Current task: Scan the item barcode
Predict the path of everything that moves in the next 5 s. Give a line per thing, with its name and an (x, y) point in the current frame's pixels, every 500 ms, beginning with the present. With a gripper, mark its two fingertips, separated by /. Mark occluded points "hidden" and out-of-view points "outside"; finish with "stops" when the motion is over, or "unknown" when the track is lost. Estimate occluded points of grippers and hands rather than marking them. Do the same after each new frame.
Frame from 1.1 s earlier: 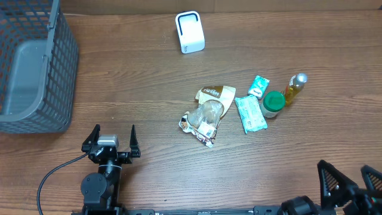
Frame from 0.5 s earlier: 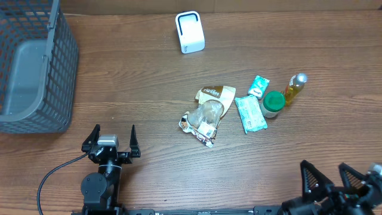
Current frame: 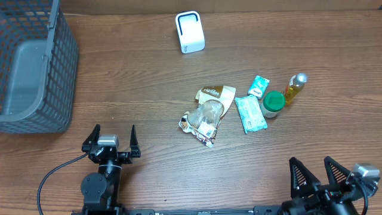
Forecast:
robot's right gripper: (294, 158)/(324, 157) (294, 161)/(323, 159) (288, 152)/(317, 151) (282, 124)/(309, 121) (290, 118)/(320, 110) (281, 117)/(310, 110) (272, 117)/(299, 113) (265, 121)/(292, 119) stops

